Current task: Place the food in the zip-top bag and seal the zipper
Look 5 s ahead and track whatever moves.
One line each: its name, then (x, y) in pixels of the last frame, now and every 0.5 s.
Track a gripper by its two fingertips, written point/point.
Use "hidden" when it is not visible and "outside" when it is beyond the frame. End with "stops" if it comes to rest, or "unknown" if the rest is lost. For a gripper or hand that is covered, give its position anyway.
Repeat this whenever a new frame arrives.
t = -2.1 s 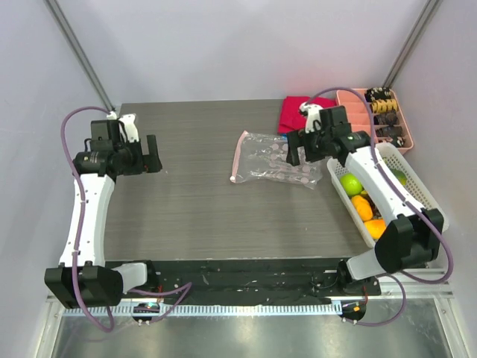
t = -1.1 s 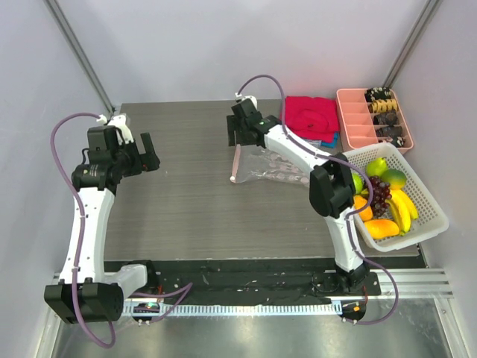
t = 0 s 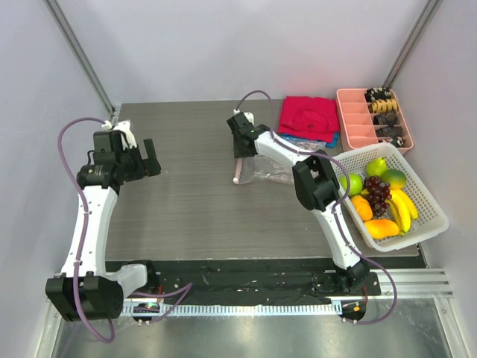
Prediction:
clear zip-top bag with pink zipper: (278, 160) (276, 158) (219, 146) (203, 161) (206, 167) (206, 169) (203, 170) (203, 168) (212, 160) (217, 155) (216, 160)
robot's left gripper: (132, 173)/(159, 167) (139, 170)/(165, 165) (139, 124)/(165, 120) (168, 152)/(188, 148) (203, 143)/(215, 140) (207, 142)/(222, 137) (203, 143)/(218, 139) (190, 152)/(200, 150) (199, 146)/(212, 144) (191, 151)/(204, 149) (181, 152)/(182, 152)
robot's right gripper: (239, 156)/(244, 156) (236, 155)/(236, 155) (208, 97)/(208, 97) (231, 156)/(231, 156) (227, 140)/(227, 140) (223, 147)/(223, 147) (219, 148)/(219, 148) (227, 143)/(227, 143) (217, 144)/(217, 144) (225, 135)/(225, 135) (243, 139)/(243, 139)

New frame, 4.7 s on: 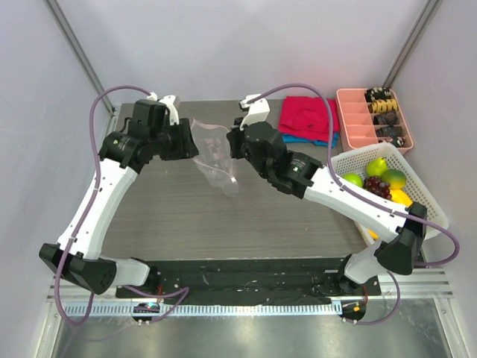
clear zip-top bag with pink zipper: (215, 154) (216, 162) (217, 169) (217, 171) (216, 171) (216, 171) (215, 171) (215, 171) (214, 172) (226, 168) (234, 167)
bunch of dark red grapes: (378, 195) (378, 195) (378, 195) (378, 195) (378, 195) (378, 195) (378, 194) (377, 187) (371, 145) (313, 105) (248, 120)
robot's left gripper: (184, 152)/(197, 151) (188, 146)/(189, 146) (214, 152)/(215, 152) (218, 152)/(219, 152) (219, 152)/(219, 152) (218, 153)/(219, 152) (218, 153)/(219, 152) (219, 152)/(219, 152) (218, 155)/(219, 155) (227, 151)/(228, 151) (235, 147)/(236, 147)
robot's right gripper: (229, 135)/(229, 135) (248, 142)/(248, 142) (250, 151)/(267, 142) (334, 156)/(359, 150) (367, 180)/(394, 176) (369, 183)/(391, 178) (365, 188)/(382, 184) (380, 176)/(380, 176) (378, 136)/(378, 136) (329, 82)/(329, 82) (252, 86)/(252, 86)

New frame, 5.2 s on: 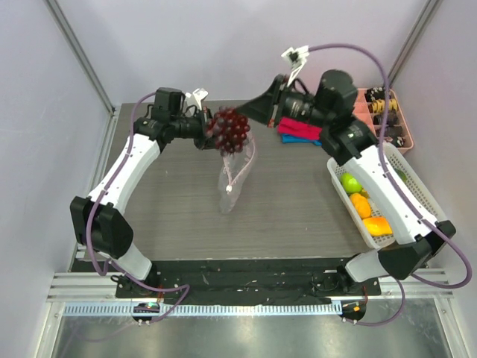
bunch of dark red grapes: (229, 131) (238, 147) (236, 183) (233, 187) (233, 190) (241, 194) (247, 198) (247, 195) stops
robot's left gripper: (233, 144)/(233, 144) (229, 145)/(230, 145) (229, 144)/(229, 144) (229, 144)/(229, 144) (218, 147)/(222, 144) (216, 151)/(228, 153) (221, 155)/(223, 156) (209, 149)/(209, 149) (221, 150)/(221, 150) stops
robot's right gripper: (238, 108)/(238, 108) (244, 131)/(244, 131) (232, 152)/(250, 135) (242, 151)/(259, 141) (254, 149)/(254, 149) (248, 151)/(248, 151) (243, 150)/(243, 150) (265, 138)/(283, 132) (317, 138)/(341, 129) (347, 175)/(369, 170) (344, 175)/(364, 173)

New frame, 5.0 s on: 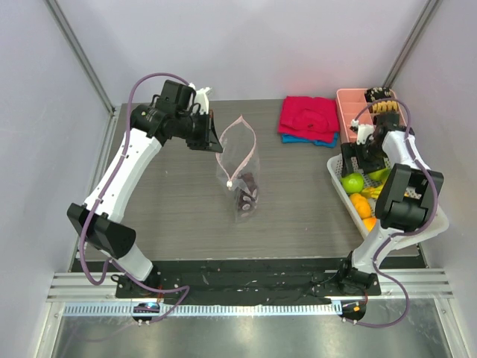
green apple: (353, 183) (355, 183) (337, 100) (242, 116) (246, 170) (247, 195) stops
green and yellow mango: (394, 178) (394, 178) (394, 178) (394, 178) (394, 178) (394, 178) (394, 178) (392, 178) (389, 174) (384, 160) (308, 121)
robot's right gripper: (343, 176)/(364, 173) (344, 185)/(362, 183) (330, 105)/(349, 100) (232, 122)/(242, 108) (224, 149)/(239, 130) (290, 120)/(312, 108) (363, 158)/(389, 150) (380, 187)/(401, 174) (383, 189)/(403, 173) (383, 184)/(396, 172) (307, 111)/(323, 97)

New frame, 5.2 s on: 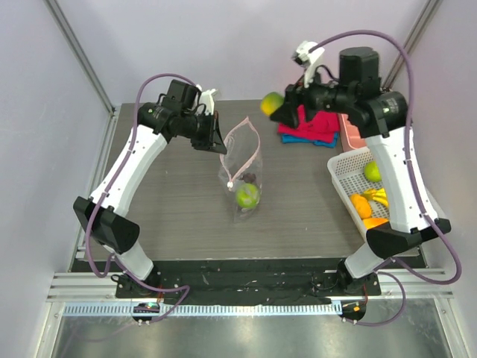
green and yellow mango: (274, 104) (242, 149) (250, 168) stops
green pear: (375, 171) (375, 171) (375, 171) (375, 171) (374, 171) (372, 172) (353, 139) (270, 110) (235, 143) (245, 175) (236, 177)
robot's right gripper: (271, 116)/(283, 102) (233, 151)/(247, 132) (279, 124)/(300, 110) (373, 153)/(398, 154) (369, 167)/(392, 167) (359, 172)/(379, 171) (364, 122)/(383, 119) (247, 110)/(258, 98) (224, 146)/(237, 132) (266, 122)/(285, 108) (356, 172)/(379, 166)

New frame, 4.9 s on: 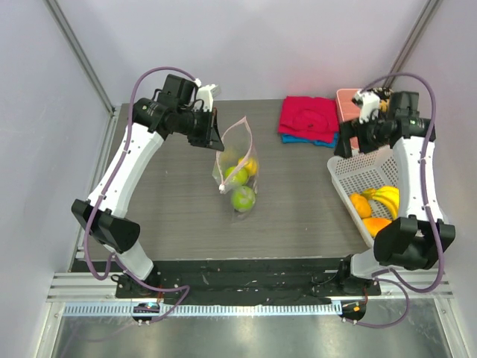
bunch of yellow bananas: (392, 205) (392, 205) (392, 205) (391, 205) (395, 186) (344, 121) (269, 98) (236, 131) (243, 143) (239, 149) (241, 158)
robot's right gripper: (336, 152)/(359, 145) (379, 191)/(396, 181) (377, 200)/(389, 186) (378, 199)/(382, 191) (386, 176)/(387, 174) (386, 100)/(389, 98) (279, 68)/(282, 65) (238, 114)/(241, 111) (242, 128)/(244, 125) (239, 125)/(241, 122) (235, 145)/(249, 127)

